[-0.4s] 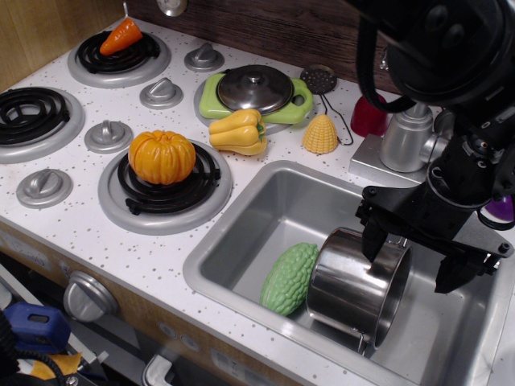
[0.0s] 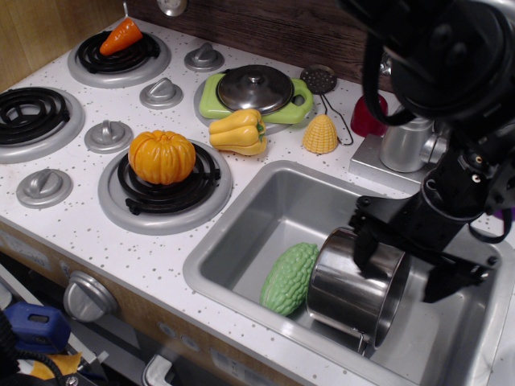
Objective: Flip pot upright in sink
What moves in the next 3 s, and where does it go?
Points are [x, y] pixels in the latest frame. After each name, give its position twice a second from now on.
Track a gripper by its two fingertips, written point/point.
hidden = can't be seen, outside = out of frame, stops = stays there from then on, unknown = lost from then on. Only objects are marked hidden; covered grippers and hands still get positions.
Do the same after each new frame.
stainless steel pot: [358, 288] [354, 285] [350, 283] [345, 280] [377, 299] [380, 302] [372, 304]
black robot gripper: [360, 269]/[426, 302] [347, 263]/[401, 291] [335, 256]/[376, 281] [322, 249]/[351, 271] [325, 263]/[348, 276] [324, 269]/[349, 282] [315, 264]/[352, 288]

